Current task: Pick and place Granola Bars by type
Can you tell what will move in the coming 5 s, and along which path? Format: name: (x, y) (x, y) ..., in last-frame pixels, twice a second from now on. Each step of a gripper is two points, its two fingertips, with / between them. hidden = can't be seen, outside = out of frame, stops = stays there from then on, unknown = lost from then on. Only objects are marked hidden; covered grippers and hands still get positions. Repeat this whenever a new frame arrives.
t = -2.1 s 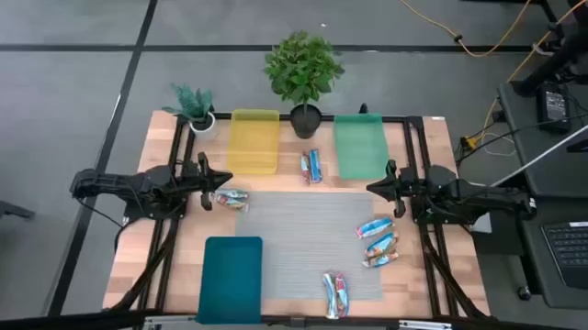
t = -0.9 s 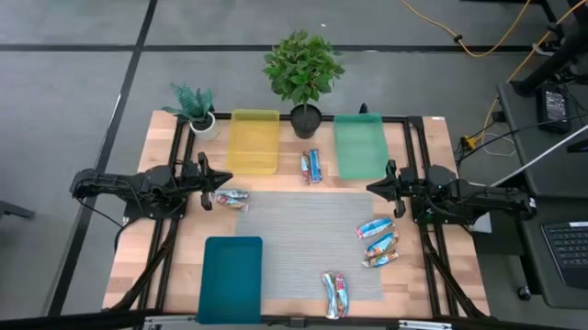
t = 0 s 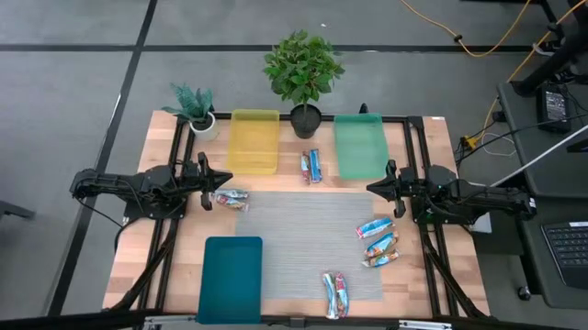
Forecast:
robot's left gripper: (234, 176)/(234, 176) (234, 176)/(234, 176) (234, 176)/(234, 176) (233, 172)/(233, 173) (215, 147)/(215, 148) (222, 149)/(222, 149) (230, 167)/(230, 169) (235, 178)/(237, 188) (234, 182)/(237, 194) (234, 185)/(236, 197) (239, 187)/(241, 200)
robot's right gripper: (367, 188)/(367, 187) (367, 188)/(367, 187) (367, 188)/(367, 187) (368, 187)/(367, 186) (379, 172)/(379, 170) (377, 174)/(377, 172) (389, 152)/(389, 151) (388, 153)/(388, 151) (386, 156)/(386, 155) stops

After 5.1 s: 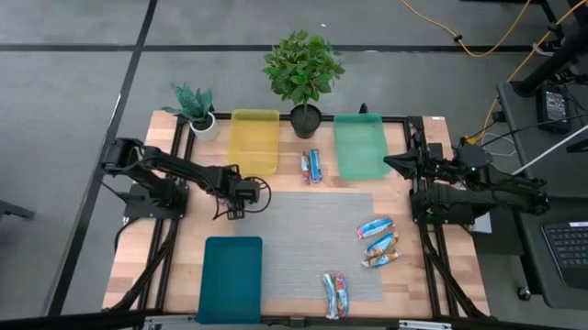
white and blue granola bar: hidden hidden hidden (245, 157) (240, 164) (243, 187) (250, 220) (245, 236) hidden hidden hidden
robot's left gripper: (239, 188)/(241, 200) (239, 192)/(240, 200) (244, 188)/(245, 190) (270, 164)/(270, 165) (238, 161)/(238, 162) (252, 193)/(252, 195) (263, 222)/(263, 223) (254, 251)/(255, 253) (245, 272)/(246, 273) (238, 271)/(239, 272) (243, 265)/(244, 269)

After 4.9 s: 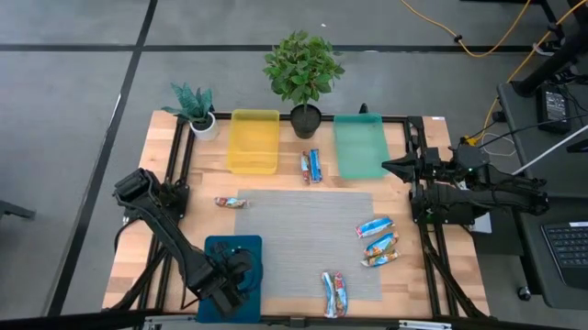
robot's left gripper: (242, 266)/(243, 269) (239, 263)/(242, 270) (227, 231)/(231, 238) (228, 196)/(233, 204) (228, 183)/(236, 197) (237, 189)/(240, 203) (239, 192)/(241, 205) (240, 196)/(242, 209) (239, 198)/(241, 209) (241, 205)/(241, 209) (253, 201)/(253, 202)
robot's right gripper: (382, 165)/(382, 164) (382, 165)/(382, 164) (382, 165)/(382, 164) (382, 165)/(382, 164) (383, 157)/(383, 156) stops

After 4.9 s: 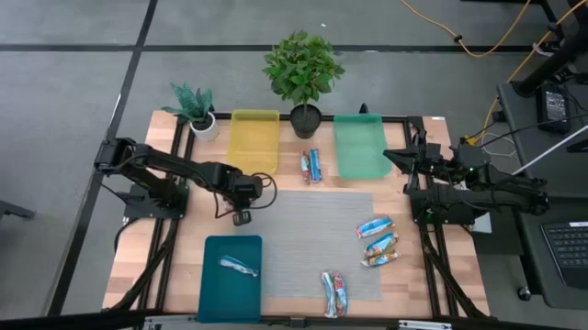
red and blue granola bar: (238, 204) hidden hidden (258, 126) (259, 134) (259, 143) (260, 152) (257, 151) stops
robot's left gripper: (248, 204)/(248, 205) (275, 177)/(276, 178) (276, 163)/(277, 165) (263, 124)/(264, 125) (261, 128)/(261, 129) (272, 144)/(273, 145) (265, 147)/(266, 148) (259, 146)/(261, 148) (259, 136)/(264, 144) (281, 136)/(286, 145) (298, 151)/(301, 162)

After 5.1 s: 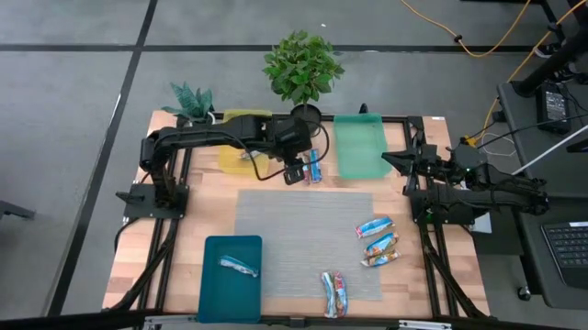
robot's left gripper: (300, 153)/(303, 164) (297, 159)/(299, 172) (299, 162)/(306, 172) (304, 169)/(311, 177) (304, 171)/(311, 178) (308, 175)/(315, 181) (302, 170)/(310, 177) (302, 169)/(310, 175) (301, 176)/(308, 182) (300, 180)/(308, 186) (304, 182)/(308, 185)

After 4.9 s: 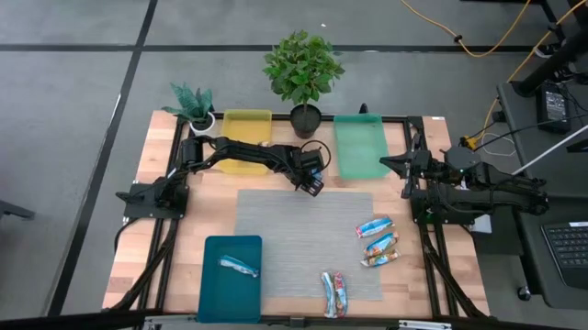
red and blue granola bar: (305, 172) (302, 171) (298, 169) (291, 164) (269, 144) (256, 131) hidden hidden hidden hidden hidden
robot's left gripper: (304, 182)/(309, 185) (305, 185)/(306, 186) (306, 183)/(308, 183) (282, 169)/(283, 170) (271, 147)/(272, 148) (253, 116)/(254, 117) (242, 103)/(243, 104) (245, 100)/(246, 101) (257, 118)/(258, 119) (250, 131)/(251, 132) (245, 140)/(246, 140)

